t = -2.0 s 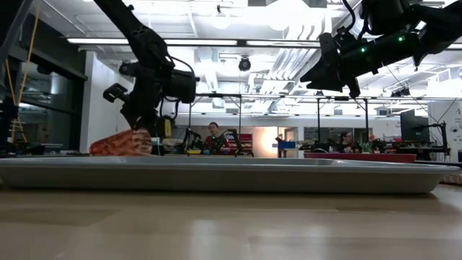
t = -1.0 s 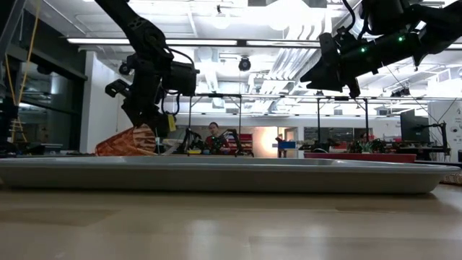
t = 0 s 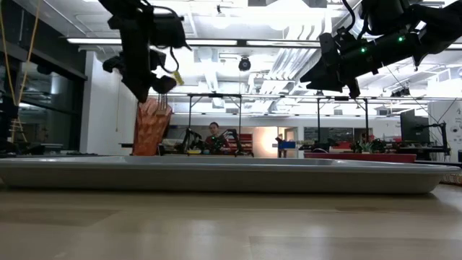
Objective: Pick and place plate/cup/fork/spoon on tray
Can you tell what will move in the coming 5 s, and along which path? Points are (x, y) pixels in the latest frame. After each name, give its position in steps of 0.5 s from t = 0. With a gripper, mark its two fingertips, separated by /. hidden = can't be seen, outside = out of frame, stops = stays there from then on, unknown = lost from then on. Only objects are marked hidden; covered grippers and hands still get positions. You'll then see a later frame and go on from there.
orange textured cup: (151, 129) (130, 122) (123, 124) (120, 129) stops
metal fork with orange handle: (154, 127) (131, 113) (118, 111) (116, 118) stops
robot's left gripper: (143, 100)/(143, 101) (135, 86)/(135, 86) (113, 96)/(113, 96) (111, 106)/(111, 106) (109, 105)/(113, 105) (113, 96)/(121, 96) (128, 58)/(133, 53) (106, 72)/(106, 70) (117, 79)/(115, 79) (119, 80)/(114, 81) (120, 91)/(115, 92)

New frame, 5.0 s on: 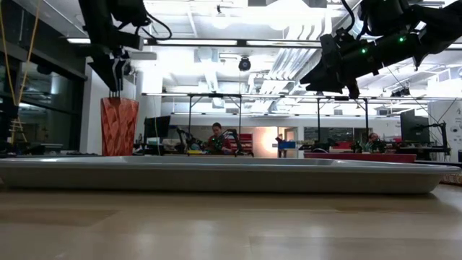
orange textured cup: (119, 129) (121, 130) (129, 132) (131, 132) (135, 133) stops
metal fork with orange handle: (117, 119) (118, 119) (125, 120) (128, 117) (131, 108) (131, 100) (141, 61) (170, 25) (179, 42) (190, 54) (203, 54)
robot's left gripper: (120, 91)/(115, 92) (119, 93)/(117, 94) (119, 93)/(119, 93) (119, 93)/(119, 93) (128, 80)/(128, 80) (122, 75)/(122, 75) (130, 40)/(130, 40) outside (141, 23)/(141, 23) (152, 34)/(152, 34) (162, 58)/(162, 58)
robot's right gripper: (300, 84)/(305, 89) (300, 84)/(305, 90) (300, 84)/(305, 90) (300, 84)/(305, 90) (300, 84)/(305, 90) (300, 84)/(305, 90) (300, 84)/(305, 90) (298, 81)/(303, 88) (284, 59)/(284, 68) (258, 58)/(258, 69) (235, 52)/(238, 65)

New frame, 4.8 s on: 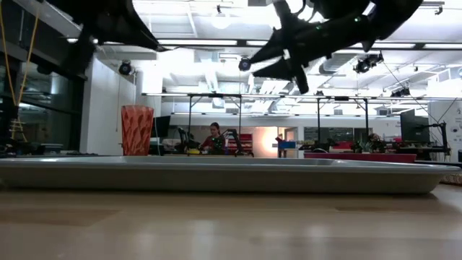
metal fork with orange handle: (198, 49) (211, 61) (212, 59) (214, 56) (221, 55) (230, 55) (237, 55) hidden (210, 0) hidden hidden
robot's left gripper: (157, 45)/(157, 45) (168, 65)/(168, 65) (171, 63)/(171, 63) (173, 63)/(173, 63) (173, 53)/(172, 61) (158, 39)/(159, 50) (152, 14)/(155, 4) (163, 7)/outside (166, 12)/outside (185, 19)/(185, 6) outside
robot's right gripper: (247, 64)/(251, 75) (222, 48)/(225, 61) (206, 52)/(210, 65) (207, 56)/(209, 61) (214, 57)/(214, 58) (249, 63)/(249, 63) (248, 30)/(248, 30) outside outside outside outside

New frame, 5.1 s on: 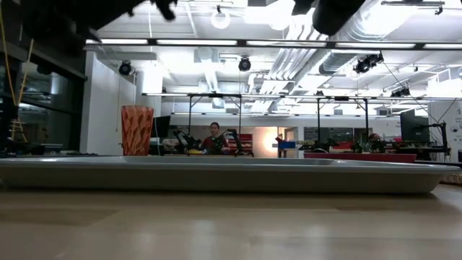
robot's left gripper: outside outside outside outside outside outside outside outside outside outside (185, 19)/(185, 18)
robot's right gripper: outside outside outside outside outside outside outside outside outside outside (263, 3)/(268, 11)

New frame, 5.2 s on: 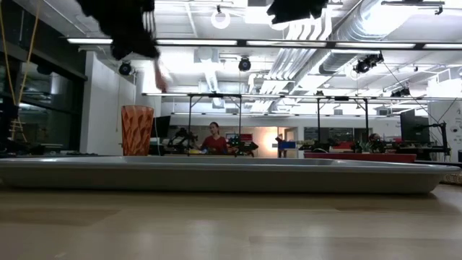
metal fork with orange handle: (154, 51) (113, 126) (126, 138) (131, 165) (131, 165) (131, 165) (128, 166) (125, 166) stops
robot's left gripper: (158, 59)/(158, 58) (117, 128)/(117, 128) (125, 142)/(125, 140) (126, 146)/(127, 143) (175, 150)/(175, 150) (182, 164)/(182, 164) (164, 164)/(164, 164) (164, 150)/(164, 150) (195, 59)/(195, 59) (172, 9)/(172, 9) (171, 8)/(171, 8)
robot's right gripper: (267, 15)/(272, 23) (265, 24)/(269, 31) (265, 25)/(269, 32) (265, 25)/(269, 32) (265, 24)/(269, 32) (266, 25)/(270, 33) (266, 27)/(271, 34) (267, 27)/(271, 34) (312, 91)/(319, 88) (342, 146)/(354, 145) (348, 159)/(358, 159)

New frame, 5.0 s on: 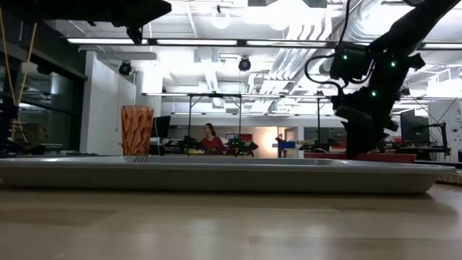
red plate: (359, 159) (361, 156) (320, 154) (268, 152) (236, 153) (233, 157) stops
robot's left gripper: (171, 8)/(171, 8) (171, 3)/(171, 3) outside outside outside outside outside outside outside outside (171, 0)/(171, 0)
robot's right gripper: (348, 159)/(358, 159) (357, 167)/(363, 166) (303, 122)/(303, 122) (255, 98)/(255, 98) (248, 172)/(248, 172) (254, 177)/(252, 175) (258, 142)/(250, 142) (320, 123)/(312, 121) (289, 50)/(292, 60) (273, 21)/(278, 31) (272, 24)/(277, 34)

